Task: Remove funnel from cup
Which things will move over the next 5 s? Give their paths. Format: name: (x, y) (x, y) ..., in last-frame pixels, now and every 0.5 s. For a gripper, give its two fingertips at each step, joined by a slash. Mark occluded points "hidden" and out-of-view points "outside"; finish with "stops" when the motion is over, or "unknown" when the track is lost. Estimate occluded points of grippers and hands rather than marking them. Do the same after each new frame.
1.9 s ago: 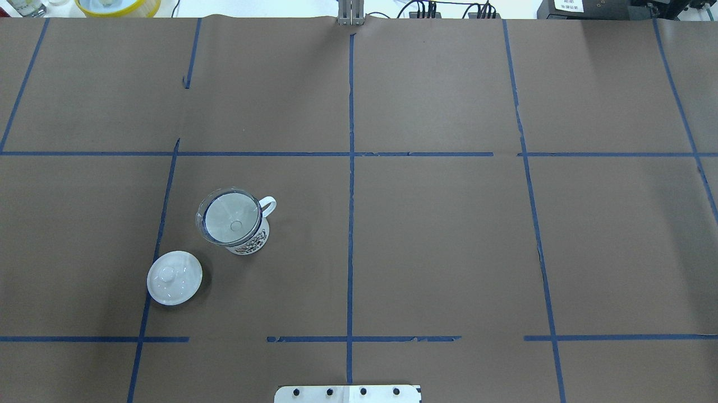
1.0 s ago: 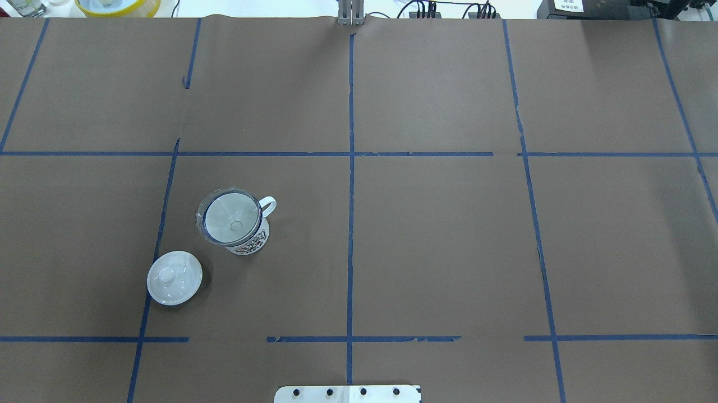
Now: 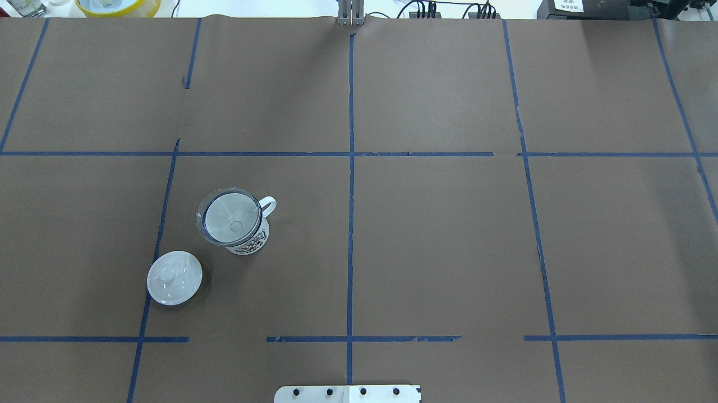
clear glass funnel: (229, 217) (229, 217) (229, 217) (229, 217) (229, 216) (229, 213) (208, 192) (184, 119) (203, 60) (207, 81) (209, 91)
robot's left gripper: outside (79, 111)/(128, 103) (196, 170)/(244, 161) (228, 203)/(271, 196) (236, 207)/(275, 202) (255, 206)/(260, 205) (243, 190)/(245, 190) (211, 93)/(213, 92) (210, 31)/(211, 29) (210, 61)/(210, 60) (213, 75)/(214, 69)

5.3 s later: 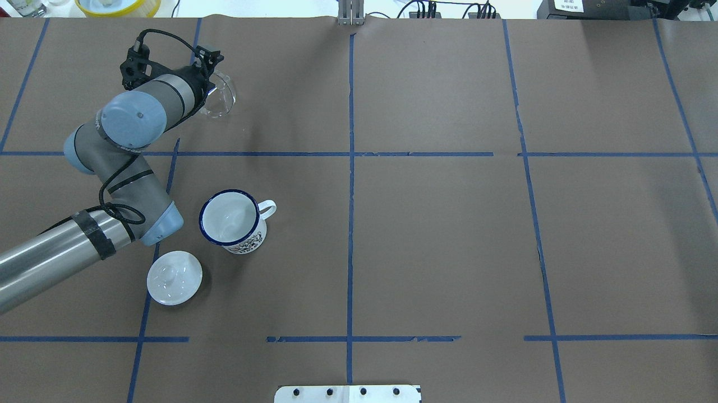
robot's left gripper: (211, 83)/(218, 59) (198, 91)/(225, 60) (143, 135)/(190, 112) (102, 241)/(156, 231) (133, 264)/(181, 256) (142, 267)/(186, 261) (148, 276)/(192, 270) (150, 281)/(192, 275) (155, 284)/(185, 280) (163, 283)/(181, 280) (160, 281)/(181, 278)

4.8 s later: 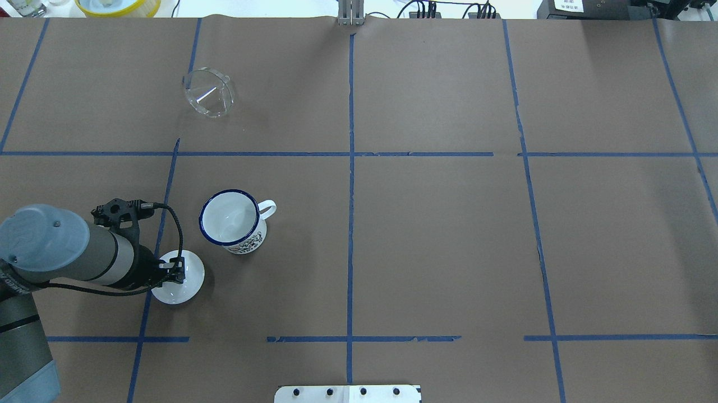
white round lid: (177, 276) (177, 276) (177, 276) (177, 276) (177, 276) (176, 271) (158, 231) (173, 203) (208, 190) (219, 194) (224, 204)
robot's left gripper: (162, 282)/(180, 279) (158, 279)/(181, 275) (161, 277)/(184, 273) (160, 277)/(183, 273) (161, 277)/(182, 273) (161, 270)/(178, 268) (136, 234)/(154, 230) (154, 205)/(174, 199) (195, 189)/(214, 183) (207, 193)/(225, 188) (211, 202)/(228, 196)

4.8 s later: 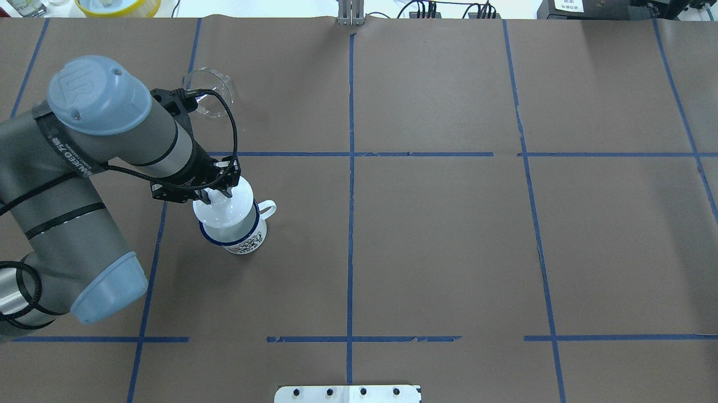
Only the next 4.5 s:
white round lid: (223, 201) (227, 210) (227, 217) stops
robot's left gripper: (210, 199)/(228, 194) (212, 207)/(230, 201) (215, 214)/(233, 209) (212, 219)/(230, 214) (205, 221)/(235, 213) (182, 200)/(231, 188) (59, 123)/(112, 123) outside outside outside

